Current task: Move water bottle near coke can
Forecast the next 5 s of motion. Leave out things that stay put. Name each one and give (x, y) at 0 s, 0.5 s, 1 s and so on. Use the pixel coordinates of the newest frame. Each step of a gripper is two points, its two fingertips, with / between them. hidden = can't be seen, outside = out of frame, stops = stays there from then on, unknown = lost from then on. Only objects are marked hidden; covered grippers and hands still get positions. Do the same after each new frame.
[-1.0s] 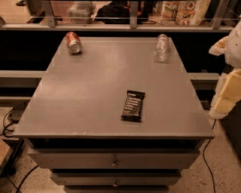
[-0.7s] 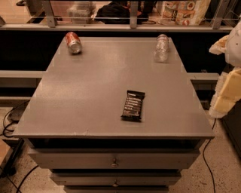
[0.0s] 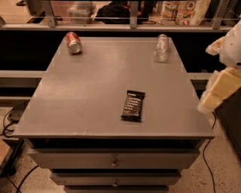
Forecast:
robot gripper: (203, 111)/(201, 107) (183, 98)/(181, 95) (181, 97)/(180, 94) (174, 87)/(173, 83) (167, 76)/(166, 72) (161, 70)/(161, 67) (157, 66)/(157, 63) (153, 63)/(153, 60) (148, 60)/(148, 57) (145, 57)/(145, 55) (142, 55)/(142, 53)

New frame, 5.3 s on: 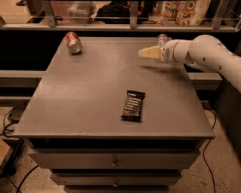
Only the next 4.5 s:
clear plastic water bottle: (162, 49) (162, 49) (163, 46) (160, 41) (155, 34) (128, 31) (117, 31) (111, 35) (104, 41) (98, 48)
robot gripper: (140, 54)/(140, 52) (143, 52)/(143, 50) (151, 51)/(158, 44) (156, 49)/(164, 39) (152, 43)/(160, 34) (130, 41)/(136, 31) (120, 42)/(127, 31) (116, 45)/(122, 34) (108, 51)/(114, 41) (101, 56)/(108, 47)

